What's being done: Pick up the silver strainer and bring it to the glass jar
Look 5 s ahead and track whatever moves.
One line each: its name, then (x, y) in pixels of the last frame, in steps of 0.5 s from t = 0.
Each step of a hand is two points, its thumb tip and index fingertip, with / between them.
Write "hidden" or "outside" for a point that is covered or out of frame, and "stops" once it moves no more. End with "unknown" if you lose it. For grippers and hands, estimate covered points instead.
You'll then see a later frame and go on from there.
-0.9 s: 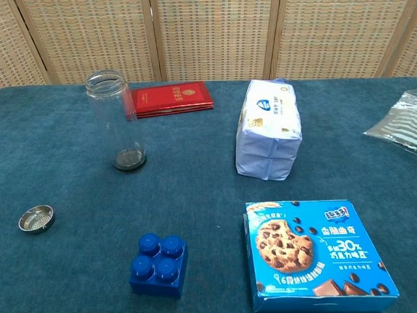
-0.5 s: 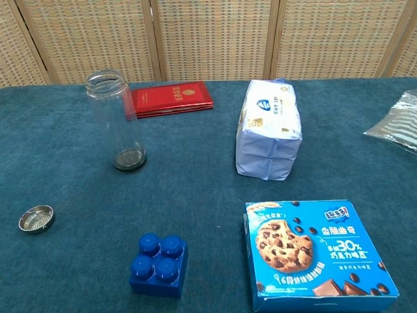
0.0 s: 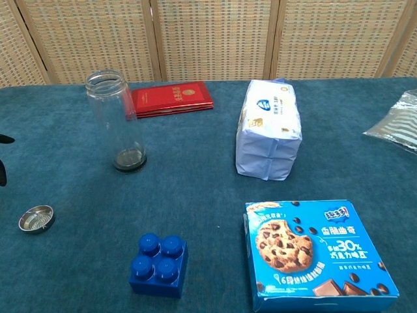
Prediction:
silver strainer: (36, 220) (36, 220) (36, 220) (36, 220) (35, 214) (39, 177) (65, 94) (90, 59) (104, 72) (104, 81) (106, 85)
robot hand: (0, 201)/(3, 185) (12, 213)/(26, 199) (26, 218)/(32, 210) (28, 216)/(32, 210) (28, 209)/(31, 205) (33, 169)/(34, 167) (58, 81)/(60, 80) (84, 45)/(85, 44) (100, 60)/(102, 59) (101, 67)/(103, 61) (93, 68)/(103, 13)

